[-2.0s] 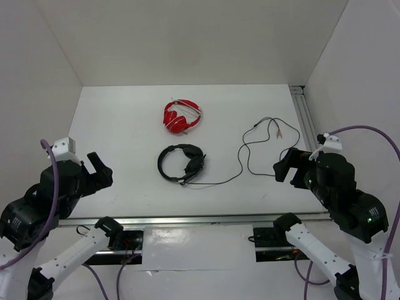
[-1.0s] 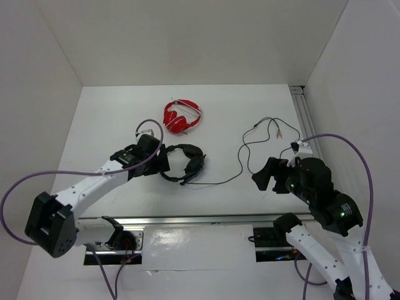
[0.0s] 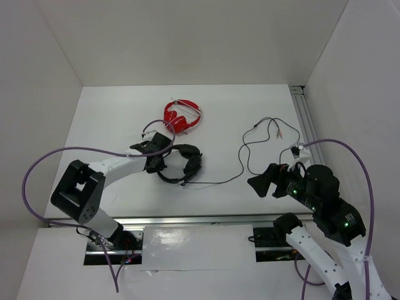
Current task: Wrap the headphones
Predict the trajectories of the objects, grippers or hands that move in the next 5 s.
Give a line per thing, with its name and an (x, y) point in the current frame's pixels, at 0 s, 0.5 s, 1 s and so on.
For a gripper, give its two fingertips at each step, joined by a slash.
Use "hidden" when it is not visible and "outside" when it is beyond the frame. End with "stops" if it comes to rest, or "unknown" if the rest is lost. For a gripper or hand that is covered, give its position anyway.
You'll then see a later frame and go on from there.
black wired headphones: (179, 164) (172, 135) (180, 118) (183, 107) (179, 102) (165, 106) (165, 131) (184, 171) (191, 175) (189, 180) (167, 138)
robot's left gripper: (158, 169)/(158, 169) (134, 140)/(134, 140) (123, 137)/(123, 137) (157, 106)/(157, 106) (153, 110)/(153, 110) (140, 116)/(140, 116) (134, 132)/(134, 132) (161, 160)/(161, 160) (168, 160)/(168, 160) (166, 164)/(166, 164) (133, 129)/(133, 129)
robot's right gripper: (249, 179)/(266, 176) (235, 171)/(245, 159) (231, 168)/(236, 151) (210, 156)/(220, 141) (197, 153)/(201, 148) (194, 156)/(194, 156) (194, 143)/(194, 143) (208, 137)/(208, 137) (210, 139)/(211, 138) (181, 156)/(186, 148) (179, 175)/(183, 169)

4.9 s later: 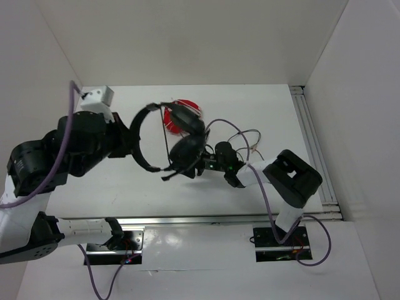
black wired headphones: (169, 140) (150, 121) (142, 114) (169, 152) (189, 176) (178, 159) (165, 140) (140, 106) (130, 86) (131, 96) (132, 99)
robot's left gripper: (139, 136)/(139, 136) (115, 98)/(115, 98) (112, 118)/(112, 118) (141, 145)/(141, 145) (168, 163)/(168, 163) (145, 142)/(145, 142) (135, 129)/(135, 129) (107, 107)/(107, 107) (108, 105)/(108, 105) (105, 108)/(105, 108) (107, 111)/(107, 111)
robot's right gripper: (176, 171)/(181, 164) (193, 190)/(193, 190) (188, 187)/(188, 187) (210, 126)/(210, 126) (223, 117)/(223, 117) (196, 120)/(196, 120) (168, 154)/(170, 152) (165, 186)/(168, 183) (172, 211)/(172, 211) (181, 187)/(190, 180) (169, 191)/(178, 181)

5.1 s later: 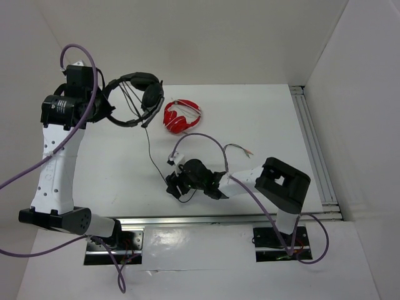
black wired headphones: (132, 99) (134, 102) (133, 106) (137, 129) (153, 151) (159, 157) (134, 122) (145, 134) (155, 146) (160, 138) (156, 117)
robot's left gripper: (107, 111)/(107, 111) (108, 112)/(108, 112) (106, 113)/(106, 113) (112, 138)/(112, 138) (126, 150)/(126, 150) (132, 155)/(132, 155) (111, 136)/(111, 136) (116, 154)/(116, 154) (145, 167)/(145, 167) (132, 134)/(132, 134) (135, 126)/(135, 126)
robot's right gripper: (167, 190)/(175, 180) (154, 179)/(162, 170) (170, 185)/(170, 185) (164, 199)/(164, 199) (176, 143)/(176, 143) (187, 139)/(187, 139) (163, 216)/(163, 216) (160, 188)/(160, 188) (195, 122)/(195, 122) (194, 150)/(194, 150) (210, 142)/(210, 142)

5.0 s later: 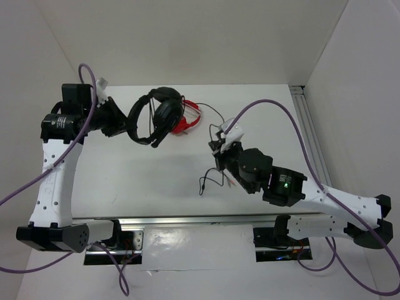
black wired headphones: (156, 116) (127, 98) (139, 138) (173, 169) (190, 185) (186, 173) (186, 152) (166, 135) (142, 94) (128, 92) (161, 139)
robot's left gripper: (135, 126)/(135, 126) (108, 116)/(108, 116) (116, 144)/(116, 144) (148, 163)/(148, 163) (163, 174)/(163, 174) (157, 163)/(157, 163) (156, 140)/(156, 140) (133, 131)/(133, 131) (111, 101)/(111, 101) (103, 105)/(103, 105) (137, 138)/(137, 138)
robot's right gripper: (210, 142)/(210, 142) (175, 192)/(175, 192) (164, 181)/(164, 181) (195, 134)/(195, 134) (222, 114)/(222, 114) (211, 109)/(211, 109) (173, 129)/(174, 128) (153, 161)/(156, 158) (172, 184)/(173, 184) (178, 186)/(178, 186) (196, 152)/(196, 152)

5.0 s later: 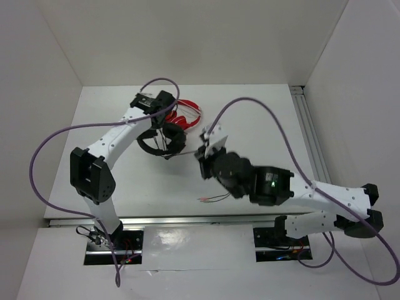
black wired headphones: (162, 140) (195, 159) (201, 161) (193, 159) (189, 152) (189, 150) (188, 148) (184, 147) (180, 144) (161, 130) (150, 135)
robot's left gripper: (138, 138)/(138, 138) (170, 151)/(170, 151) (175, 140)/(175, 140) (165, 143)/(165, 143) (159, 138)/(159, 138) (158, 137)/(158, 137) (156, 136)/(156, 136) (152, 136)/(152, 136) (149, 134)/(149, 134) (127, 126)/(127, 126) (120, 139)/(120, 139)
robot's right gripper: (196, 152)/(196, 152) (229, 110)/(229, 110) (204, 134)/(204, 134) (162, 154)/(162, 153) (157, 168)/(158, 166) (160, 170)/(161, 168) (162, 178)/(164, 175) (164, 180)/(166, 177) (168, 182)/(168, 181) (168, 187)/(169, 187) (161, 224)/(162, 223)

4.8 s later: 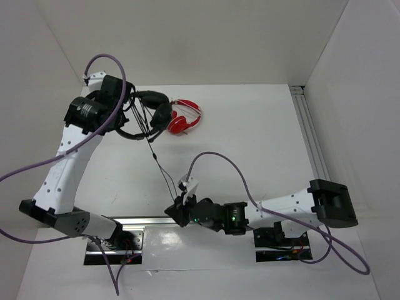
black wired headphones: (143, 116) (159, 160) (176, 193) (182, 197) (178, 172) (166, 159) (138, 167) (131, 174) stops
robot's left gripper: (113, 121)/(113, 121) (133, 156)/(133, 156) (159, 176)/(159, 176) (159, 181)/(159, 181) (157, 166)/(157, 166) (144, 156)/(144, 156) (116, 180)/(116, 180) (115, 197)/(117, 194) (107, 189)/(116, 169) (92, 172)/(113, 161) (75, 199)/(96, 188)
robot's right gripper: (166, 210)/(166, 210) (163, 208)/(164, 207) (197, 179)/(198, 177) (204, 164)/(205, 163) (209, 160)/(219, 152) (232, 147)/(247, 145) (228, 164)/(243, 164) (208, 185)/(223, 182) (197, 192)/(217, 187) (194, 191)/(218, 183) (223, 182)/(248, 177)

